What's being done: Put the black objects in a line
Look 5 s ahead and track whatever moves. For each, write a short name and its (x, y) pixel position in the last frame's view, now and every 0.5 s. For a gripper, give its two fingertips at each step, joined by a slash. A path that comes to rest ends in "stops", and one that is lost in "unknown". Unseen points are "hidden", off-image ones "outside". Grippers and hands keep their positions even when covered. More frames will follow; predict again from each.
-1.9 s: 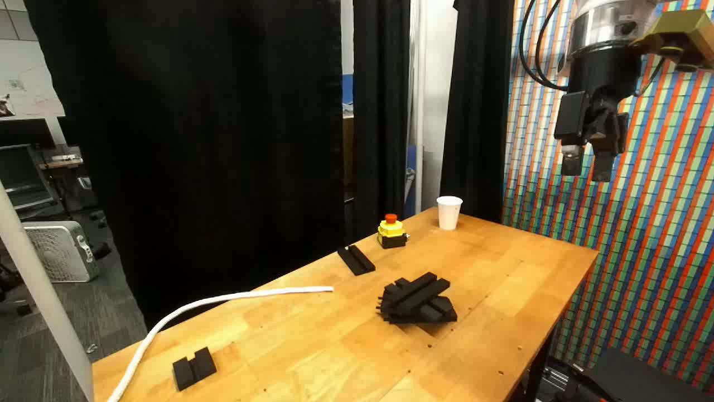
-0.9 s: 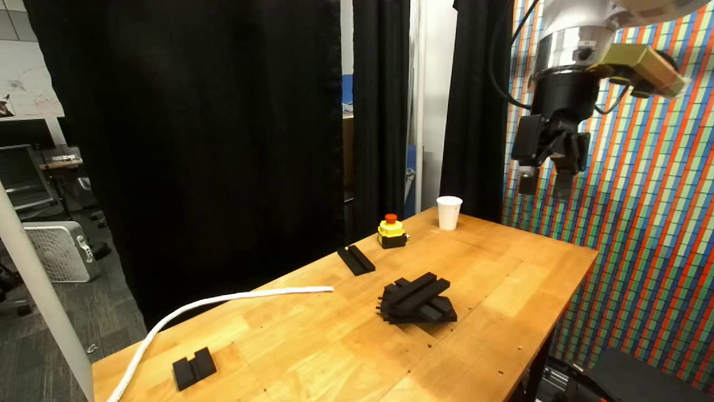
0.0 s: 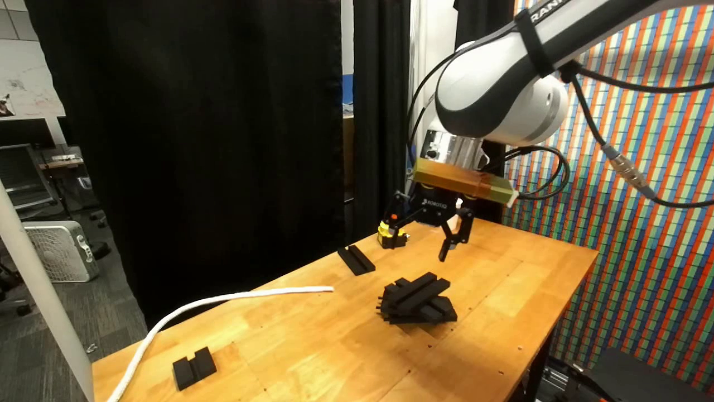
black grooved block: (416, 294) (416, 294) (416, 294) (416, 294) (416, 294) (416, 294) (416, 294) (418, 290) (432, 276) (456, 257) (469, 258)
gripper: (440, 259)/(395, 248) (417, 280)/(379, 263) (420, 295)/(390, 275) (424, 306)/(394, 286) (431, 300)/(400, 282) (437, 300)/(405, 284) (432, 299)/(407, 287) (431, 296)/(409, 285) (449, 279)/(427, 269) (471, 262)/(448, 253) (484, 262)/(460, 254)

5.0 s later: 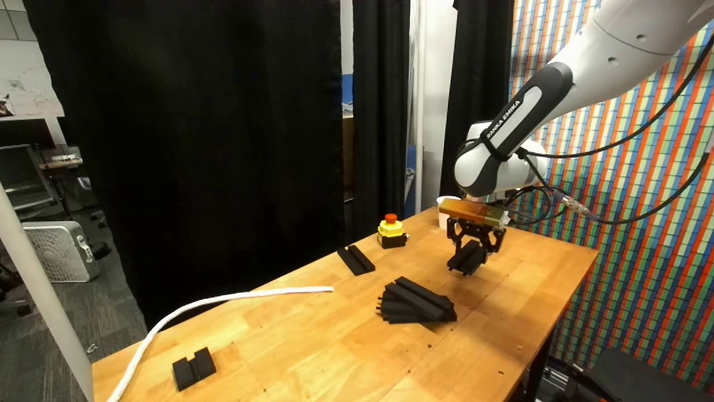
black grooved block: (469, 258) (470, 266) (472, 270) (476, 268) (482, 264) stops
gripper: (484, 262)/(460, 254) (485, 270)/(461, 264) (486, 274)/(463, 268) (490, 272)/(468, 265) (497, 268)/(474, 261) (501, 265)/(478, 258) (496, 267)/(466, 258) (457, 277)/(427, 265) (428, 278)/(398, 262) (399, 278)/(379, 256) (385, 297)/(379, 268)

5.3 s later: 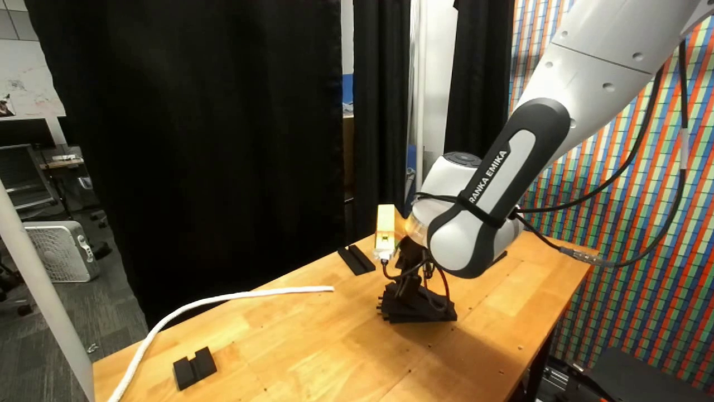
black grooved block with pegs: (419, 299) (419, 299) (419, 299) (419, 299) (419, 299) (419, 299) (419, 299) (421, 298) (418, 294) (413, 290) (410, 287)
gripper: (398, 299)/(397, 269) (385, 288)/(388, 260) (366, 308)/(374, 278) (397, 298)/(405, 273) (398, 305)/(409, 282) (410, 306)/(422, 285) (407, 313)/(420, 292) (415, 311)/(430, 292) (413, 308)/(427, 289) (406, 305)/(421, 285) (393, 305)/(410, 284)

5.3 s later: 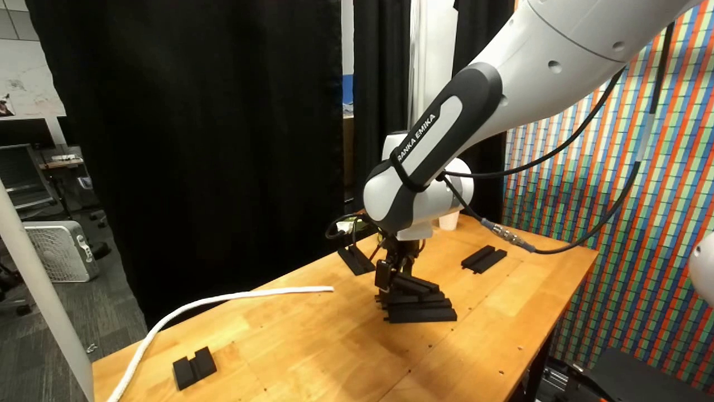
gripper: (388, 297)/(406, 276) (398, 287)/(416, 267) (412, 281)/(429, 263) (413, 293)/(429, 277) (406, 293)/(420, 279) (404, 290)/(417, 277) (404, 288)/(416, 273) (403, 284)/(415, 268) (405, 287)/(417, 272) (403, 292)/(415, 277) (402, 291)/(409, 279)

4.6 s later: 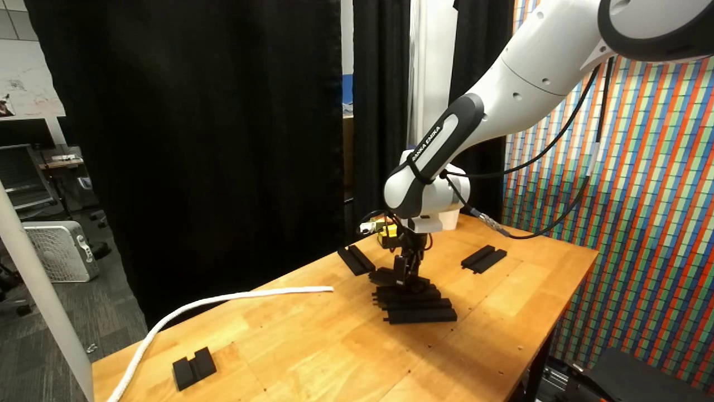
black grooved block with pegs: (399, 280) (392, 282) (404, 275) (430, 272) (448, 275) (454, 277) (457, 277) (457, 277) (460, 276) (464, 274) (466, 274)
gripper: (403, 292)/(414, 278) (401, 291)/(407, 279) (411, 283)/(408, 270) (450, 277)/(436, 265) (468, 282)/(449, 270) (474, 285)/(452, 275) (476, 284)/(454, 274) (473, 280)/(452, 270) (476, 281)/(454, 271) (481, 279)/(460, 269) (483, 278)/(461, 269)

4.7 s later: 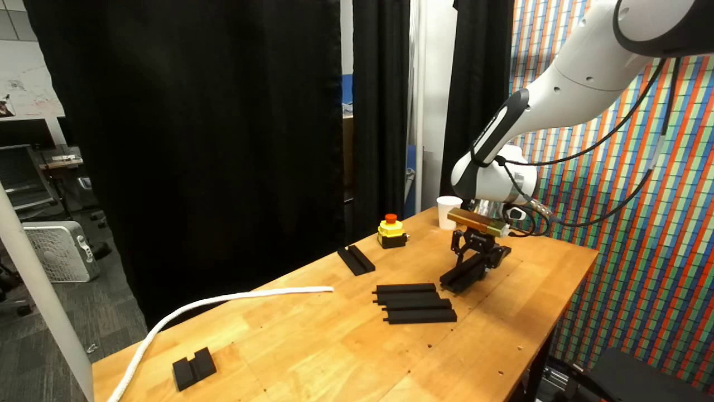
gripper: (482, 278)/(461, 269) (483, 278)/(462, 269) (490, 279)/(460, 269) (480, 278)/(450, 268) (434, 280)/(405, 267) (404, 290)/(380, 273) (405, 309)/(385, 290) (419, 327)/(399, 304) (435, 330)/(415, 306) stops

